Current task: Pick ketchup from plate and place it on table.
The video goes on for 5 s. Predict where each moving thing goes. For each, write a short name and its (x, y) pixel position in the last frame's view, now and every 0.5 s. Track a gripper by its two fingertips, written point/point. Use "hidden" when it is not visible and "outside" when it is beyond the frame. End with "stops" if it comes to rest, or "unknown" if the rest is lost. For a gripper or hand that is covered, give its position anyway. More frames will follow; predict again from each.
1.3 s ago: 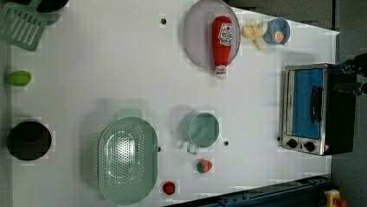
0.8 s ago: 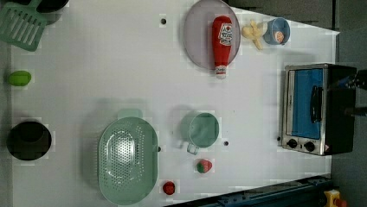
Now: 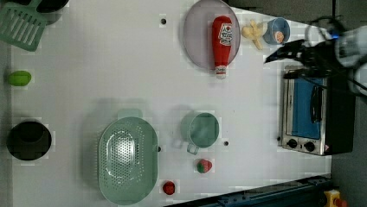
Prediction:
red ketchup bottle: (222, 45) (222, 45) (222, 45) (222, 45) (221, 41) (225, 40) (244, 33) (287, 28) (303, 60) (275, 96) (244, 114)
black robot gripper: (264, 62)/(283, 77) (243, 60)/(263, 68) (229, 47)/(249, 53) (213, 47)/(233, 50) (207, 49)/(226, 50) (211, 46)/(230, 47) (228, 40)/(248, 42) (267, 34)/(290, 39) (284, 63)/(307, 69) (260, 98)/(280, 103) (238, 111)/(256, 117)

